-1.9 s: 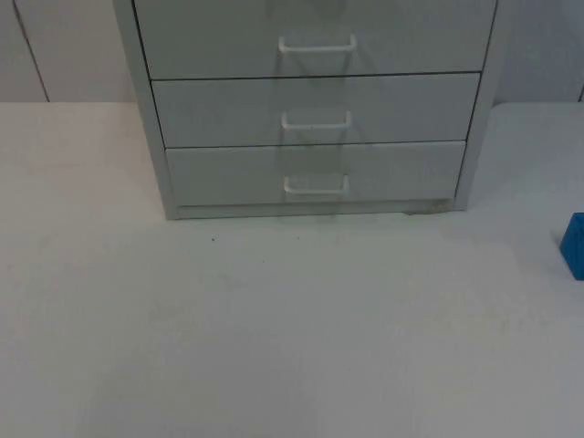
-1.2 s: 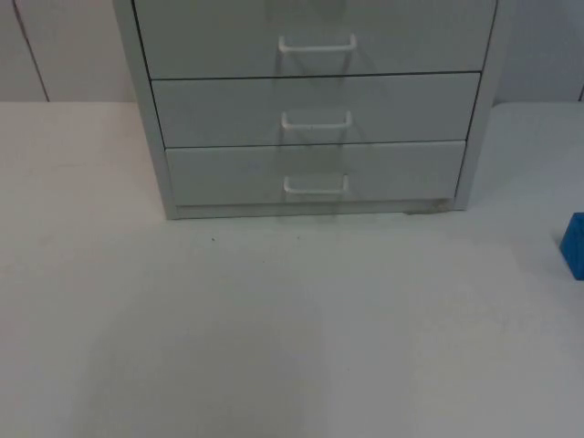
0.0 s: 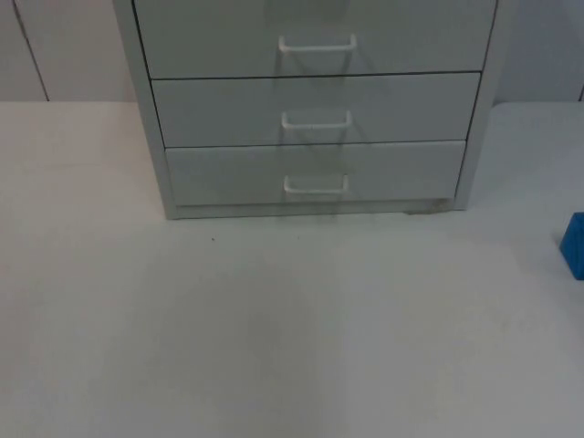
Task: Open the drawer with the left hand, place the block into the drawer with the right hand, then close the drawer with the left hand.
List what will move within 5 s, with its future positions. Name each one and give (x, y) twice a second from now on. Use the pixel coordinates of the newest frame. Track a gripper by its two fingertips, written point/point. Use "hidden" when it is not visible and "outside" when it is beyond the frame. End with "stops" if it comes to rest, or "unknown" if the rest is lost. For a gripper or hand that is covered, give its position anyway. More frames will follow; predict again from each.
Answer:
grey drawer with white handle: (316, 173) (316, 173) (316, 173) (316, 173) (316, 173) (316, 173) (316, 191) (317, 213) (318, 236) stops
robot's left gripper: outside (141, 138)/(170, 195) (289, 165)/(286, 227) (343, 174)/(339, 221) (336, 181)/(334, 224) (334, 190)/(334, 229) (332, 212)/(332, 215) (335, 306)/(335, 310) (335, 341)/(335, 345) (334, 333)/(335, 374) (321, 299)/(330, 376)

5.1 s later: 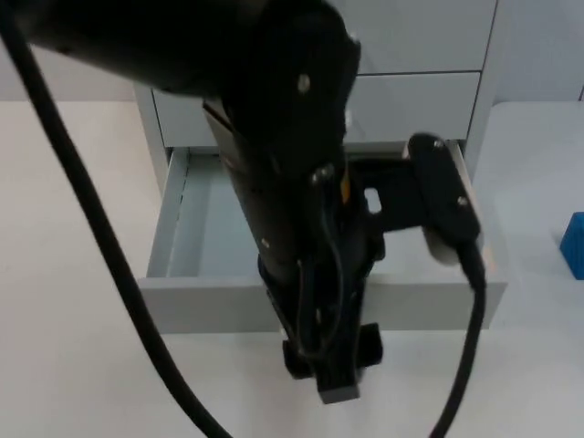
blue block: (579, 245) (579, 245) (579, 245) (579, 245) (579, 245) (579, 245) (579, 245) (579, 245) (579, 245) (577, 248) (576, 215)
robot's left gripper: (329, 296)/(343, 375) (310, 294)/(336, 367) (158, 214)/(209, 245) outside outside outside outside outside outside outside outside
robot's right gripper: outside outside outside outside outside outside outside outside outside (566, 228)/outside (582, 230)/outside

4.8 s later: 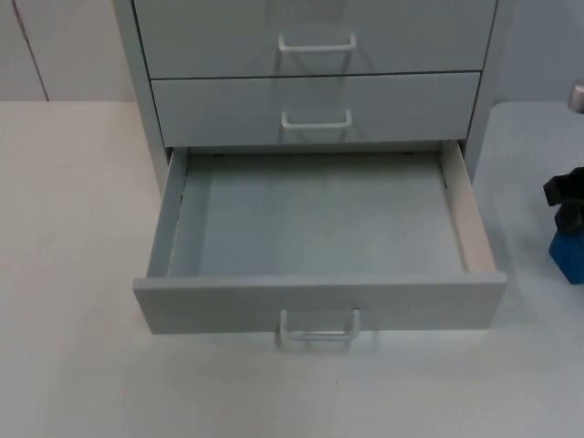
blue block: (574, 251) (579, 161) (559, 102) (442, 164) (371, 217) (368, 241) stops
robot's right gripper: (579, 229)/outside outside (567, 63)/outside (372, 138)/(422, 131) (343, 207)/(387, 201) (332, 194)/(395, 189) (353, 111)/(429, 110) (423, 205)/(500, 188) (553, 204)/outside outside outside

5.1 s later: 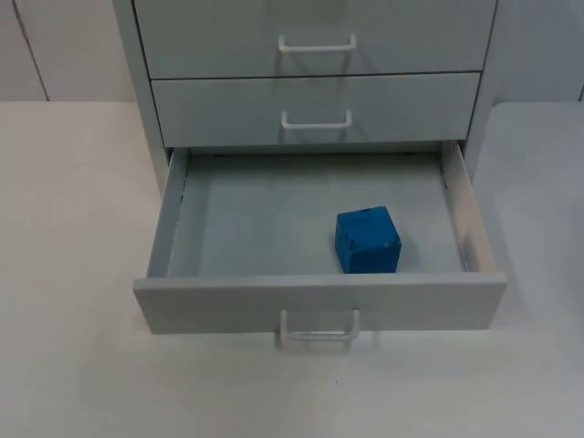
grey drawer with white handle: (319, 240) (319, 240) (319, 240) (319, 240) (319, 240) (319, 240) (319, 240) (318, 238) (316, 232) (316, 207) (316, 192)
blue block: (368, 241) (368, 241) (368, 241) (368, 241) (368, 241) (368, 241) (368, 241) (367, 239) (364, 231) (365, 196) (362, 173)
robot's left gripper: outside outside outside (141, 96)/(141, 96) (241, 239)/(241, 239) (259, 295)/(259, 295) (262, 326)/(262, 326) (265, 305)/(265, 305) (277, 295)/(277, 295) (256, 240)/(256, 240) (250, 212)/(250, 212)

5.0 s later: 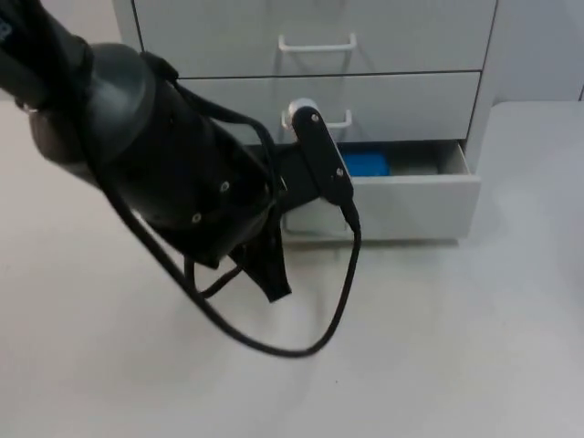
grey drawer with white handle: (316, 192) (316, 174) stops
robot's left gripper: (250, 212)/(250, 212) (253, 184)/(253, 184) (238, 177)/(238, 177) (251, 252)/(251, 252) (205, 219)/(205, 219) (7, 135)/(7, 135) outside outside outside stops

